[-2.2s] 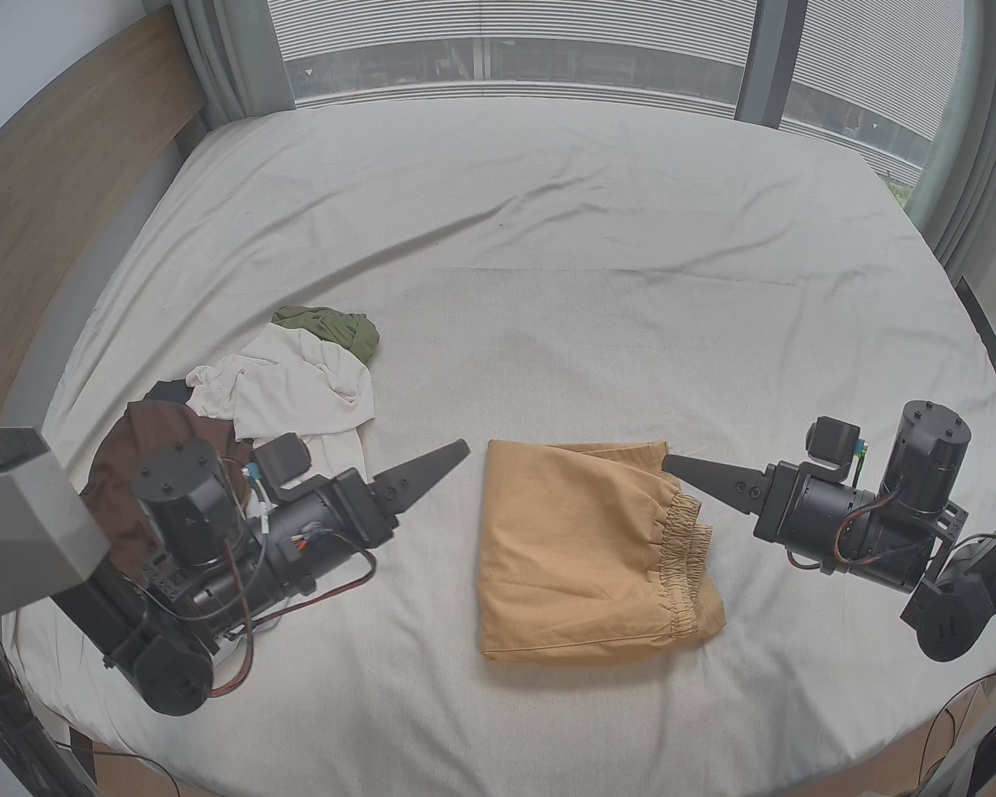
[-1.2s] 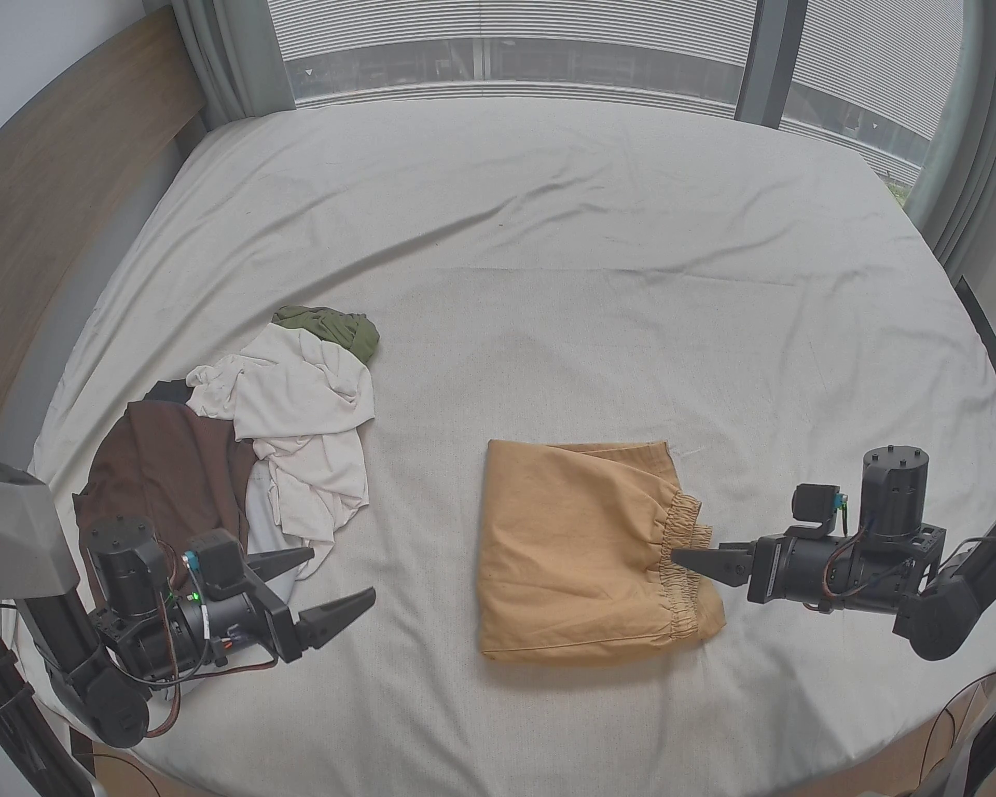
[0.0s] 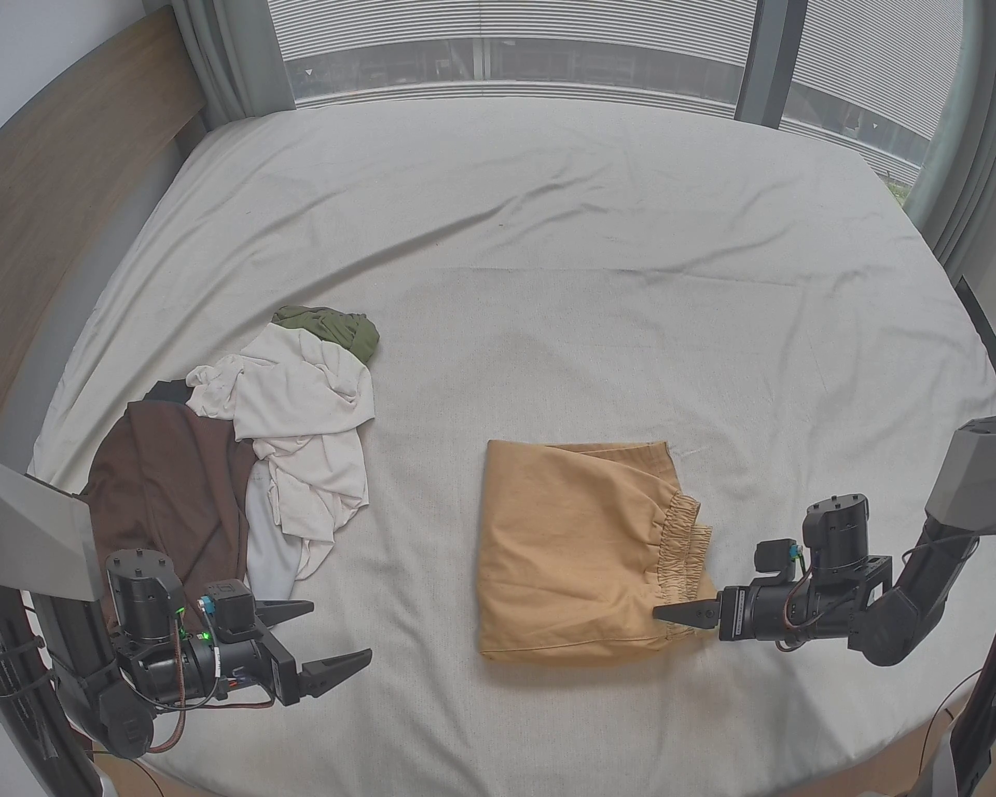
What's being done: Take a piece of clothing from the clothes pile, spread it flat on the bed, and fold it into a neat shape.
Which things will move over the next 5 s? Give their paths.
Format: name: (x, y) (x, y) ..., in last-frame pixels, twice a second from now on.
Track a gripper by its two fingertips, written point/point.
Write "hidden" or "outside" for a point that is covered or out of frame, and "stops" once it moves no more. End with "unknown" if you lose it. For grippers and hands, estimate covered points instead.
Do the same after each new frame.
folded tan shorts: (588, 553) (588, 553) (587, 553) (582, 553) (580, 542) (567, 490) (557, 394) (554, 307) (557, 276) (548, 276) (552, 321)
robot's right gripper: (654, 609)/(700, 608) (627, 610)/(670, 614) (628, 615)/(657, 617) (627, 613)/(636, 612) (627, 564)/(635, 562) (613, 466)/(620, 469) (601, 306)/(609, 314) (588, 246)/(596, 255) (585, 219)/(592, 229) (575, 247)/(582, 255) (580, 340)/(587, 346)

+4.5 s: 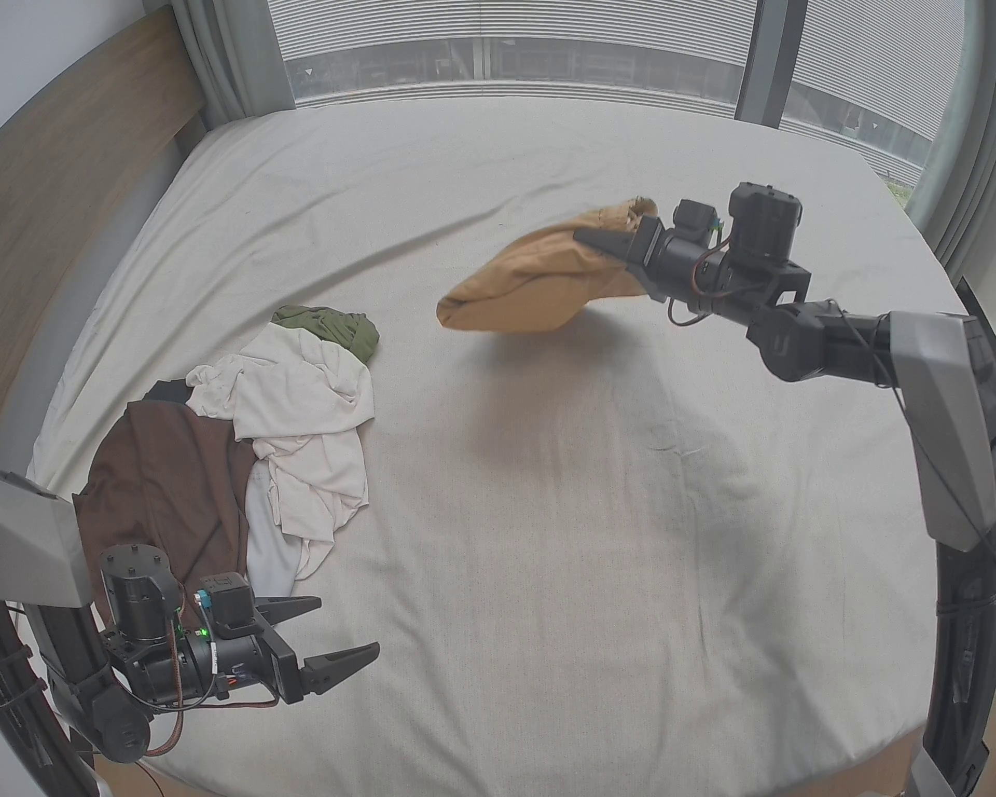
folded tan shorts: (548, 276) (552, 321) (557, 367) (557, 375) stops
robot's left gripper: (320, 602)/(375, 649) (321, 604)/(376, 650) (322, 602)/(377, 649) (319, 598)/(374, 644) (322, 573)/(375, 622) (275, 592)/(322, 666) (178, 626)/(223, 713) (122, 657)/(169, 745) (89, 685)/(160, 751) (49, 665)/(124, 715) (51, 668)/(125, 716)
robot's right gripper: (575, 247)/(582, 255) (580, 340)/(587, 346) (604, 400)/(612, 406) (597, 415)/(639, 442) (649, 440)/(695, 460) (831, 477)/(845, 467) (981, 574)/(981, 532) (960, 647)/outside (953, 650)/outside (946, 660)/outside (943, 663)/(995, 617)

